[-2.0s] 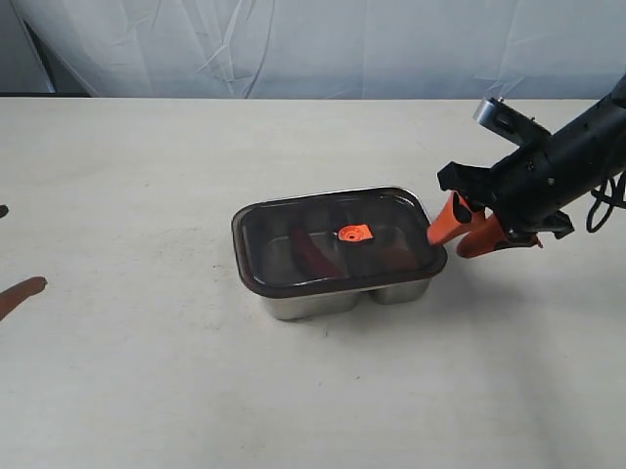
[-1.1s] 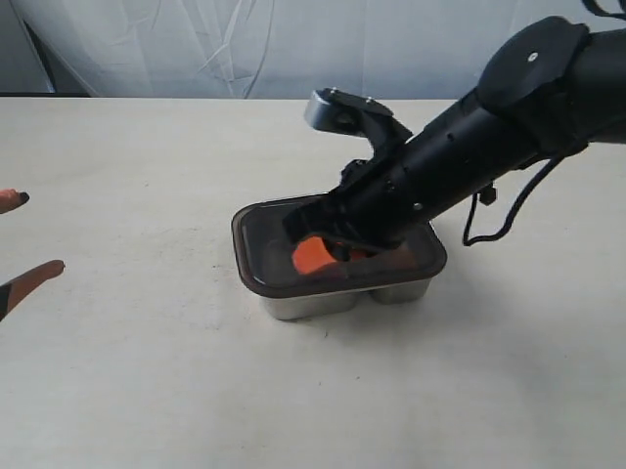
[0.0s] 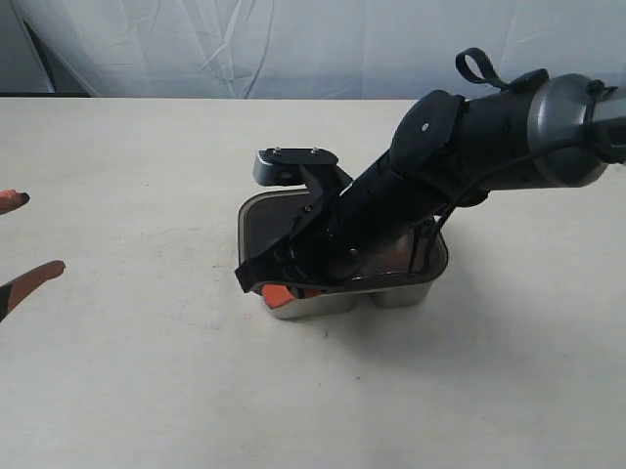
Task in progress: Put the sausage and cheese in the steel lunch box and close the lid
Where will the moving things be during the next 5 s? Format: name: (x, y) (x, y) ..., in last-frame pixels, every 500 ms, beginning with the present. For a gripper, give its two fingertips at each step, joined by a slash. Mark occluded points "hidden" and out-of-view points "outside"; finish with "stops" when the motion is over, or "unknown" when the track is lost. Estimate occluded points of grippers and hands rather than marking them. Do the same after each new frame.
robot's left gripper: (30, 196)/(64, 264) (30, 196)/(64, 264) (58, 224)/(59, 225) (177, 199)/(178, 199) (228, 224)/(228, 224) (247, 229)/(247, 229) (227, 233)/(227, 233) (298, 220)/(298, 220) (293, 261)/(293, 261) (287, 250)/(288, 250) (253, 136)/(254, 136)
robot's right gripper: (271, 296)/(271, 296) (269, 301)/(269, 301) (302, 298)/(302, 298) (462, 202)/(462, 202) (469, 245)/(469, 245) (465, 246)/(465, 246) (464, 237)/(464, 237) (410, 225)/(410, 225) (407, 246)/(407, 246) (404, 233)/(404, 233) (445, 178)/(445, 178)

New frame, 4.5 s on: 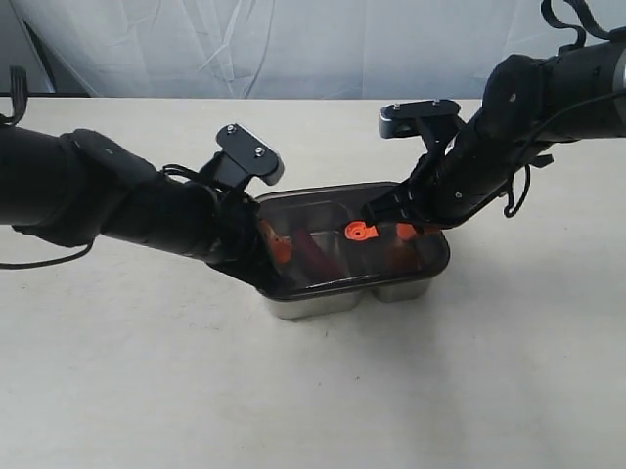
robot's left gripper: (287, 250)/(288, 250) (253, 136)/(254, 136) (9, 186)/(10, 186) outside outside outside stops
robot's right gripper: (404, 233)/(404, 233) (445, 178)/(445, 178) (559, 220)/(559, 220) (573, 236)/(573, 236) (573, 236)/(573, 236) (573, 236)/(573, 236) (573, 236)/(573, 236) (556, 283)/(556, 283) (570, 379)/(570, 379) outside outside

